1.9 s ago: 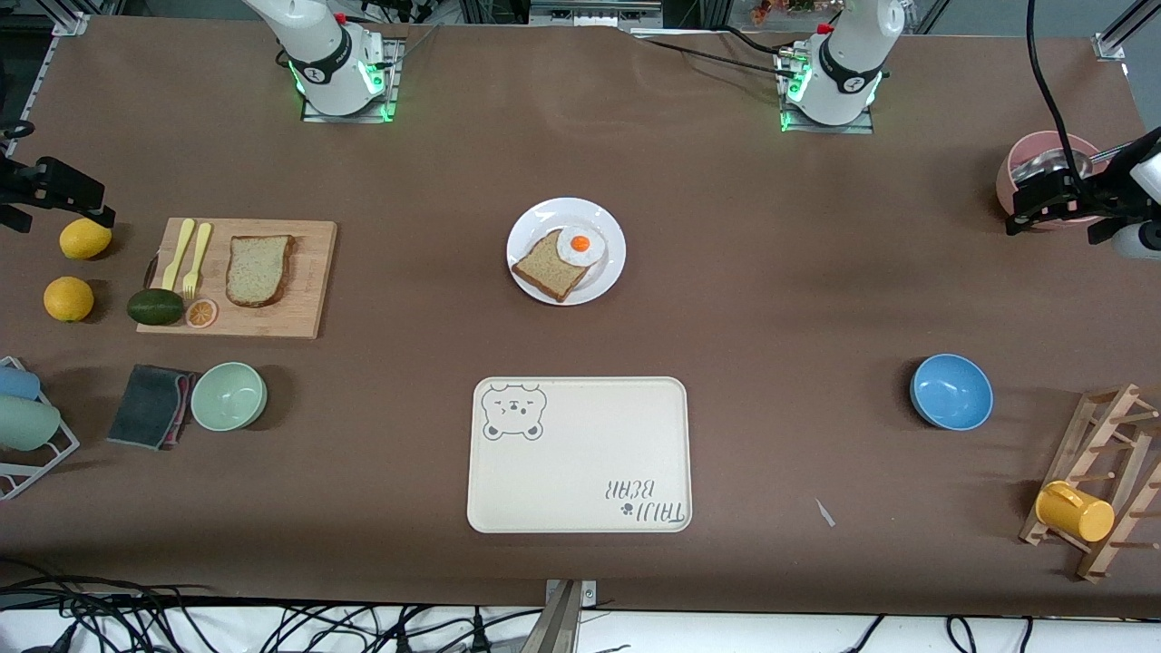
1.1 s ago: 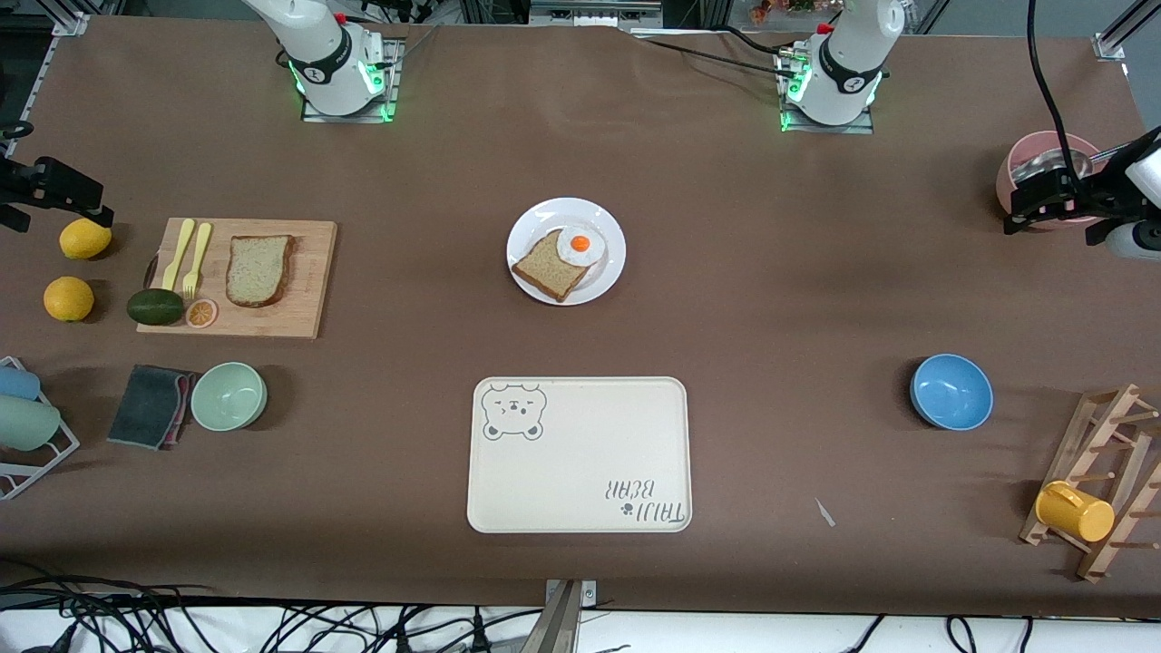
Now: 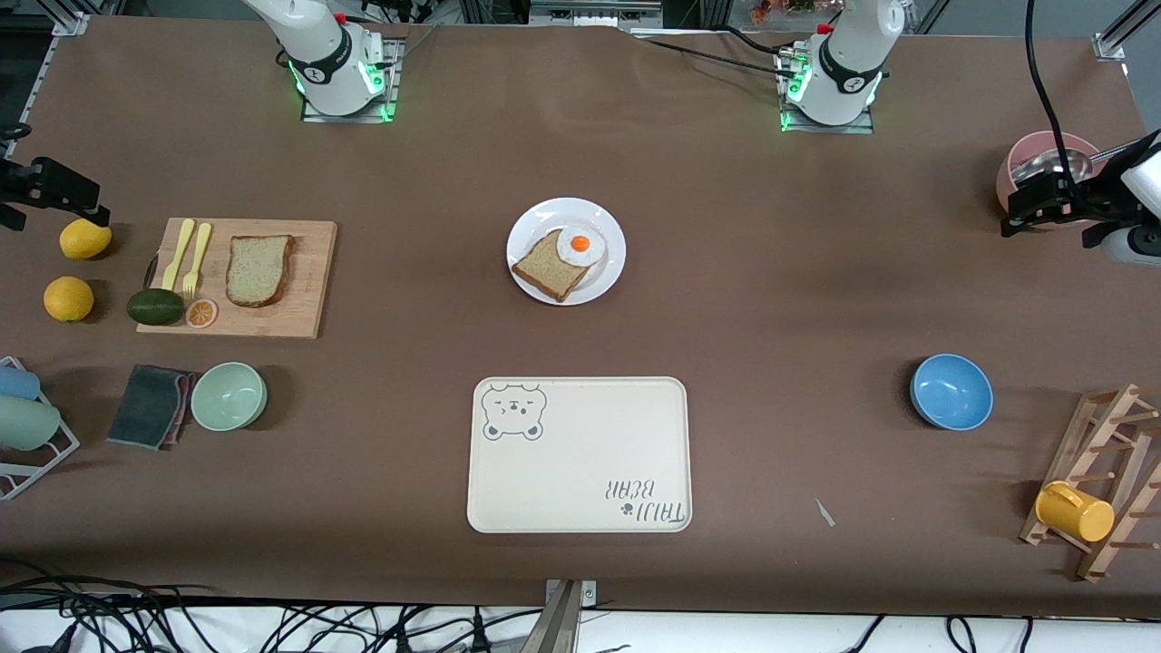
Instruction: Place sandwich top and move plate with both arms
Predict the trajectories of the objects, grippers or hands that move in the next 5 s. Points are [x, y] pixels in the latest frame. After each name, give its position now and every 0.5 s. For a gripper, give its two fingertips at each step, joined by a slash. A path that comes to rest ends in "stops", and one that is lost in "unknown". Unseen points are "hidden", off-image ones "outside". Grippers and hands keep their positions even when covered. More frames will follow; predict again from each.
robot's right gripper: [25, 222]/[103, 219] [42, 233]/[117, 229] [58, 239]/[131, 235] [59, 239]/[132, 236] [89, 257]/[157, 254] [146, 281]/[205, 285] [195, 276]/[249, 285] [233, 273]/[274, 283] [258, 284]/[287, 293] stops

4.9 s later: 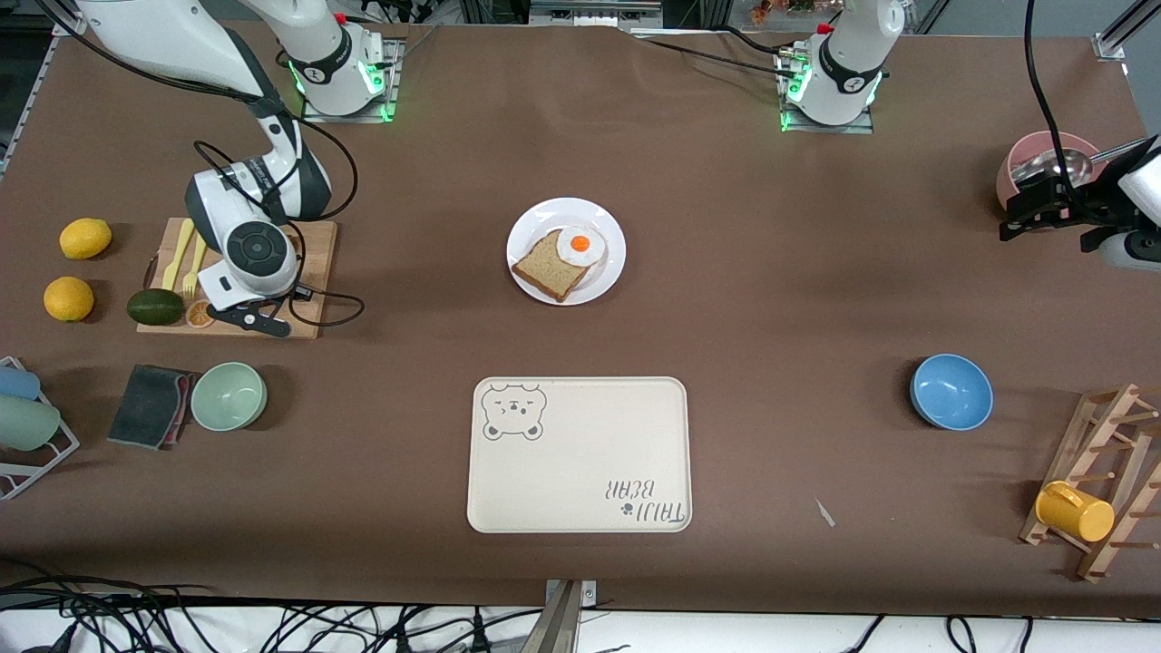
robot's right gripper: [260, 287]/[282, 294] [266, 288]/[279, 293] [271, 290]/[274, 292] [271, 291]/[273, 292] [281, 297]/[283, 297] [362, 278]/[365, 279] [465, 266]/[467, 267] [540, 250]/[542, 251] [556, 251]/[558, 252] [563, 262]/[565, 264] [556, 261]/[573, 275]

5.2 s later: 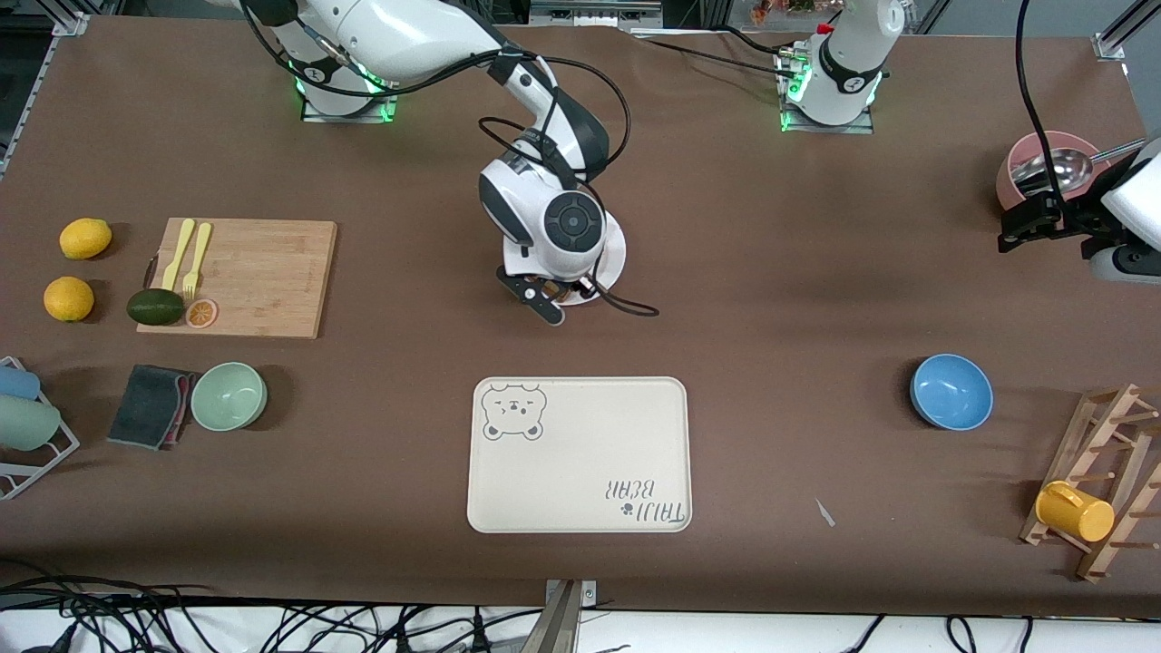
robot's left gripper: [1003, 244]/[1081, 250] [992, 246]/[1066, 254] [964, 272]/[1032, 282] [911, 298]/[966, 308] [822, 318]/[862, 329] [725, 324]/[757, 339] [666, 304]/[690, 325] [654, 289]/[672, 313] [631, 277]/[649, 299] [628, 267]/[643, 291] [617, 250]/[631, 275]
robot's right gripper: [546, 263]/[572, 285] [486, 282]/[524, 309] [370, 310]/[420, 326] [243, 311]/[302, 312] [124, 301]/[185, 291] [70, 281]/[139, 269] [106, 295]/[171, 278] [84, 285]/[155, 265] [65, 250]/[137, 241] [37, 216]/[112, 209] [42, 214]/[117, 206]

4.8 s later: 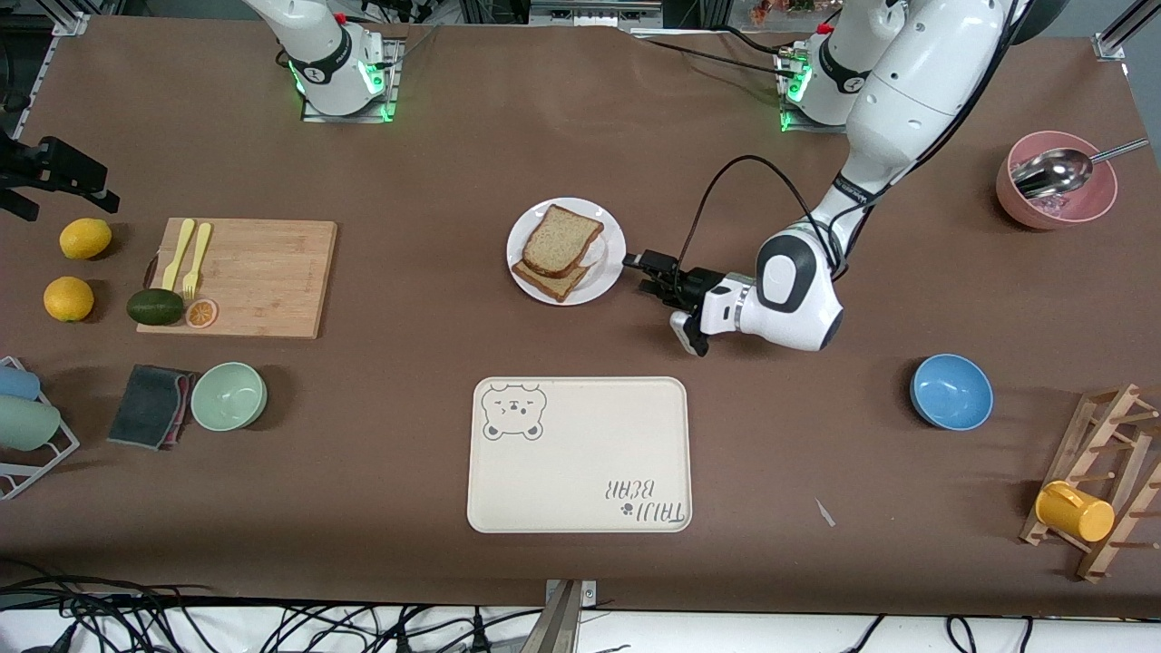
bread slice: [562, 239] [562, 239] [562, 239] [562, 239] [562, 239] [558, 239] [556, 237] [562, 233] [568, 230] [567, 256] [576, 318]
white round plate: [566, 250] [566, 250] [566, 250] [566, 250] [566, 250] [564, 250] [561, 249] [564, 251] [566, 254] [567, 281] [581, 341]
bread slice: [551, 265] [551, 265] [551, 265] [551, 265] [551, 265] [549, 265] [548, 262] [546, 259] [544, 258] [544, 291] [558, 356]
robot's left gripper: [623, 259]/[638, 283] [617, 247]/[631, 272] [613, 238]/[625, 264] [608, 236]/[620, 258] [605, 235]/[614, 253] [601, 237]/[609, 251] [603, 241]/[606, 247] [605, 245]/[606, 246] [613, 250]/[614, 252] [616, 268]/[617, 269] [632, 328]/[633, 328]

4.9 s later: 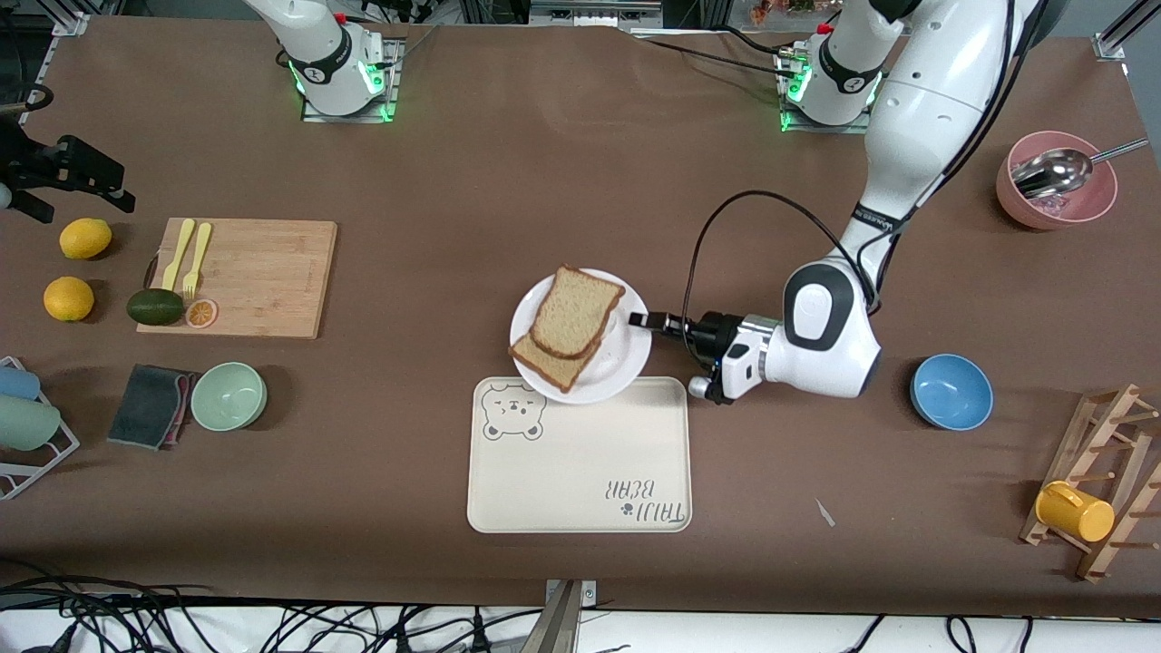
bread slice: [575, 312] [580, 360] [585, 407] [584, 438] stops
white round plate: [580, 336] [589, 380] [597, 424] [598, 453] [588, 460] stops
bread slice: [557, 350] [567, 398] [578, 445] [581, 476] [572, 482] stops
robot's left gripper: [630, 320]/[631, 321] [638, 377]/[639, 377] [644, 415]/[645, 415] [633, 420]/[634, 419] [621, 424]/[624, 422] [626, 431]/[643, 421] [699, 401]/[724, 395] [803, 372]/[850, 378] [887, 338]/[949, 345] [973, 295]/[1045, 298] [975, 271]/[1050, 272]

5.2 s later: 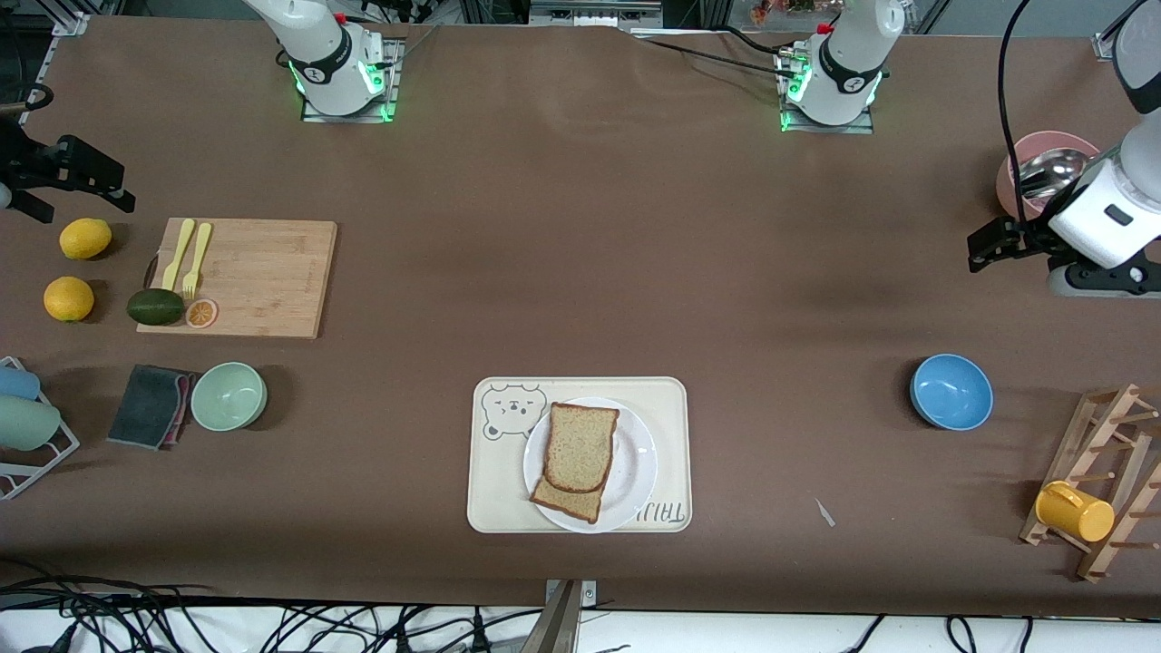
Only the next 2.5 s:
robot's left gripper: [974, 263]/[1048, 266] [996, 245]/[1068, 252] [987, 235]/[1060, 244] [985, 233]/[1058, 242] [995, 234]/[1070, 242] [1000, 233]/[1075, 241]

